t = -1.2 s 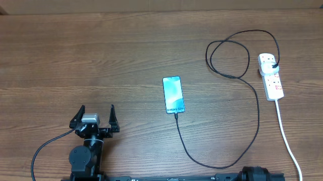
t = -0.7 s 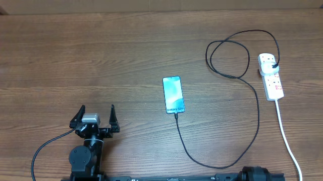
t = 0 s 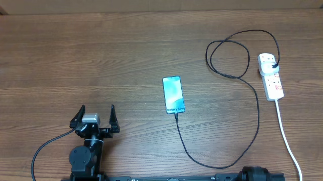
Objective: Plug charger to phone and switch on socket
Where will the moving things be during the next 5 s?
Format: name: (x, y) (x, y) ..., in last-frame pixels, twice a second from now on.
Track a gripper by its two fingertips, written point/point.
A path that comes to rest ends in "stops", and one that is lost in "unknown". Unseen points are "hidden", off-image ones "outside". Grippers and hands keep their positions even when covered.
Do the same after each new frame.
robot's right gripper: outside/(309, 180) (257, 111)/(284, 116) (248, 103)/(273, 103) (240, 98)/(262, 97) (239, 98)/(260, 101) (240, 98)/(261, 102) (238, 100)/(265, 101) (241, 100)/(269, 101) (236, 101)/(264, 99) stops

